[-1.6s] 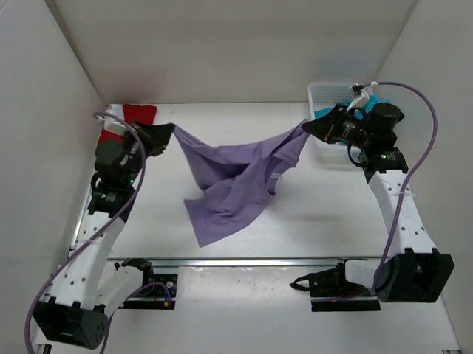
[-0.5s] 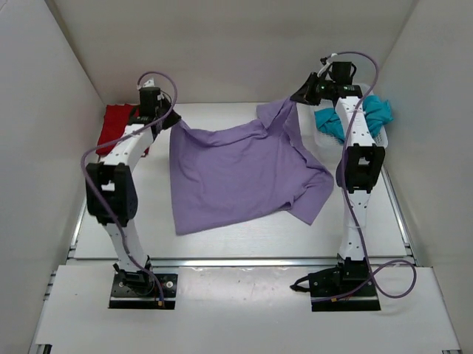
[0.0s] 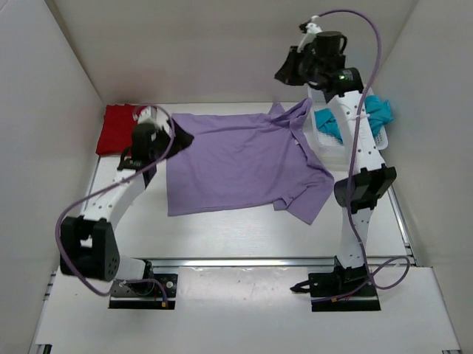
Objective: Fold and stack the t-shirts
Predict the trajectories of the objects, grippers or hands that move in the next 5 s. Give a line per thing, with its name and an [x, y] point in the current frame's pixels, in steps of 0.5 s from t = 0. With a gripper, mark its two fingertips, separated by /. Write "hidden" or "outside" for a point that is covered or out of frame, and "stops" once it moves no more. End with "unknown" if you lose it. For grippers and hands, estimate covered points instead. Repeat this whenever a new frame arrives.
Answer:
purple t-shirt: [242, 161] [242, 161] [242, 161] [242, 161] [242, 159] [244, 159] [244, 160] [243, 159] [242, 146] [250, 143] [244, 161]
robot's left gripper: [173, 147]/[192, 137] [170, 199]/[178, 193] [167, 219]/[174, 209] [172, 213]/[175, 207] [169, 198]/[169, 197] [173, 187]/[173, 186] [184, 189]/[184, 188] [184, 186]/[185, 186] [174, 136]/[174, 135] [109, 66]/[110, 66] [153, 104]/[153, 103]
robot's right gripper: [276, 77]/[276, 77] [275, 171]/[275, 171] [277, 195]/[277, 195] [271, 197]/[271, 197] [279, 206]/[285, 206] [303, 225]/[311, 227] [308, 221]/[314, 224] [306, 220]/[306, 220] [312, 138]/[312, 138] [359, 51]/[359, 51] [311, 46]/[311, 46]

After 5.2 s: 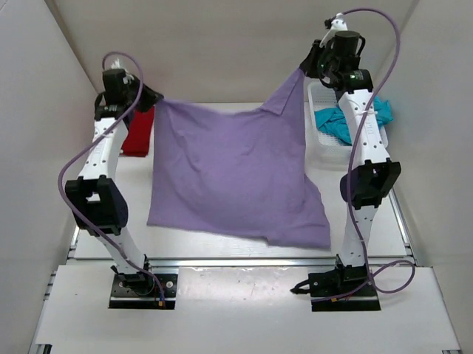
purple t-shirt: [236, 171] [245, 77] [236, 122] [231, 155] [231, 161] [231, 161] [231, 156] [231, 153] [231, 153] [231, 154] [231, 158]
robot's left gripper: [159, 94]/[160, 93] [109, 42]/[109, 41] [144, 147]/[144, 146] [146, 196]/[146, 195] [148, 198]/[148, 197] [149, 182]/[149, 182] [148, 173]/[148, 173] [145, 177]/[148, 173] [141, 189]/[144, 182] [147, 198]/[150, 190] [150, 190]/[150, 190]
robot's right gripper: [302, 63]/[302, 63] outside [311, 155]/[311, 155] [306, 210]/[306, 210] [301, 212]/[301, 212] [311, 167]/[311, 167] [304, 145]/[304, 145] [300, 139]/[300, 139] [303, 139]/[304, 139] [313, 188]/[319, 192] [316, 187]/[316, 187]

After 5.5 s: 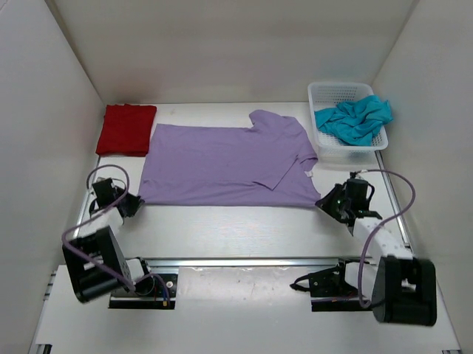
purple t-shirt: [231, 163] [233, 176] stops
robot's left gripper: [142, 201]/[142, 201] [144, 231]/[154, 216] [174, 197]/[182, 193] [207, 200]/[214, 198] [207, 203]/[214, 202] [191, 209]/[198, 206] [192, 210]/[199, 208] [199, 206]/[206, 205] [204, 208]/[211, 207] stops
robot's right gripper: [318, 203]/[318, 203] [317, 212]/[323, 217] [291, 201]/[291, 201] [278, 200]/[281, 201] [278, 194]/[282, 195] [276, 196]/[279, 197] [265, 177]/[266, 178] [268, 180]/[271, 181] [275, 193]/[279, 194] [273, 195]/[275, 195] [267, 181]/[267, 181]

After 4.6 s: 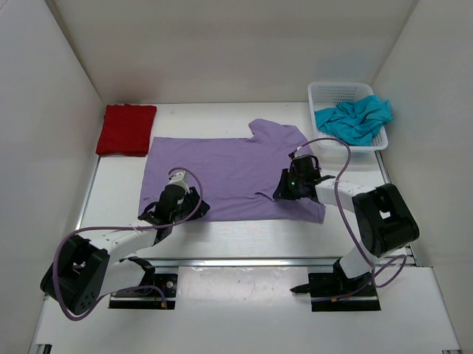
robot's left gripper: [203, 207]/[210, 206] [204, 207]/[210, 206] [206, 205]/[212, 204] [210, 211]/[217, 210] [202, 211]/[209, 209] [209, 204]/[216, 203] [211, 206]/[217, 205] [210, 204]/[216, 203] [208, 203]/[215, 202] [206, 192]/[212, 190] [214, 199]/[220, 197]
robot's right gripper: [274, 195]/[274, 195] [264, 177]/[265, 177] [260, 166]/[261, 166] [266, 204]/[266, 204] [269, 174]/[270, 174] [277, 111]/[282, 112] [282, 125]/[289, 125] [285, 125]/[285, 125] [284, 111]/[284, 111] [290, 134]/[296, 134] [274, 134]/[274, 134]

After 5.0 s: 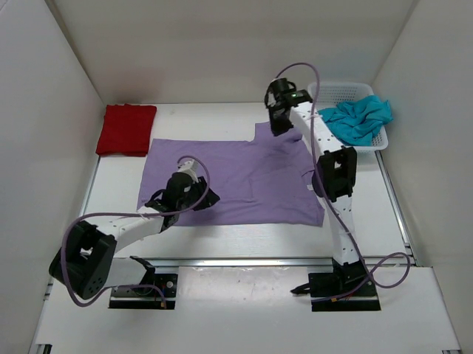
purple t-shirt: [231, 178] [230, 179] [228, 186] [225, 194] stops
robot's left gripper: [214, 199]/[220, 197] [221, 213]/[228, 212] [214, 228]/[220, 227] [206, 211]/[214, 210] [207, 198]/[214, 196] [206, 188]/[213, 186] [200, 178]/[207, 175] [171, 153]/[181, 147] [146, 153]/[157, 146] [148, 147]/[157, 143] [150, 149]/[154, 147]
robot's right gripper: [274, 134]/[274, 134] [273, 193]/[273, 193] [270, 222]/[270, 222] [276, 155]/[277, 155] [279, 122]/[287, 123] [282, 129]/[290, 130] [280, 128]/[284, 129] [283, 126]/[283, 126] [273, 123]/[273, 123] stops

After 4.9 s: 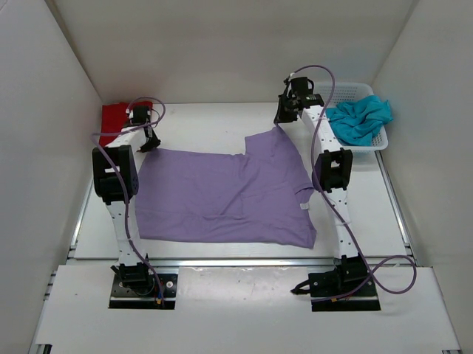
purple t-shirt: [225, 194] [225, 193] [224, 193] [219, 201] [219, 205] [219, 209] stops
robot's left gripper: [149, 149]/[155, 146] [153, 151]/[154, 150] [155, 144]/[156, 143] [151, 159]/[152, 158] [139, 160]/[140, 160] [136, 178]/[137, 177] [128, 183]/[136, 176] [184, 165]/[191, 162] [197, 200]/[203, 198] [222, 211]/[227, 210] [243, 213]/[249, 213]
robot's right gripper: [274, 120]/[274, 120] [276, 117]/[276, 117] [271, 129]/[271, 129] [292, 163]/[292, 163] [291, 175]/[291, 175] [300, 217]/[300, 217] [302, 225]/[303, 225] [278, 220]/[278, 220] [256, 205]/[259, 204] [271, 224]/[271, 224] [282, 213]/[282, 213]

